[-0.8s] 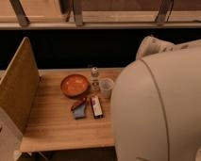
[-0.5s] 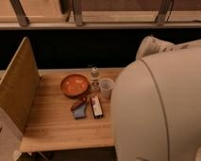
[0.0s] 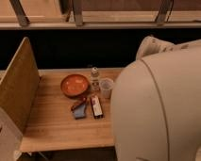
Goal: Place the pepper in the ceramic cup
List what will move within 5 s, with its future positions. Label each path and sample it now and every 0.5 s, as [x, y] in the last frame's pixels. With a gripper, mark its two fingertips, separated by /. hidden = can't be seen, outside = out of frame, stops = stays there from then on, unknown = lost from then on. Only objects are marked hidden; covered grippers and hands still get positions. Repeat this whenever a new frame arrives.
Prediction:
robot's right gripper: [135, 94]/[117, 101] [135, 94]/[117, 101] [135, 94]/[117, 100] [130, 91]/[111, 98] [119, 88]/[100, 97] [113, 88]/[93, 97] [108, 89]/[88, 98] [97, 93]/[76, 99] [96, 96]/[74, 98] [95, 97]/[73, 99] [88, 100]/[67, 102]

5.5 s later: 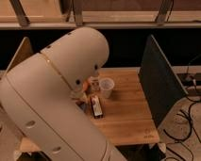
red pepper: [79, 104] [78, 104] [75, 107] [75, 101] [83, 95] hidden hidden hidden hidden hidden [108, 80]
robot's right gripper: [84, 105]/[64, 107] [83, 107]/[65, 110] [78, 108]/[71, 110] [77, 101]/[71, 102] [82, 92]/[76, 92] [86, 87]/[80, 87] [88, 81]/[83, 81] [97, 72]/[92, 73] [102, 68]/[96, 68] [109, 74]/[103, 74] [110, 76]/[104, 76]

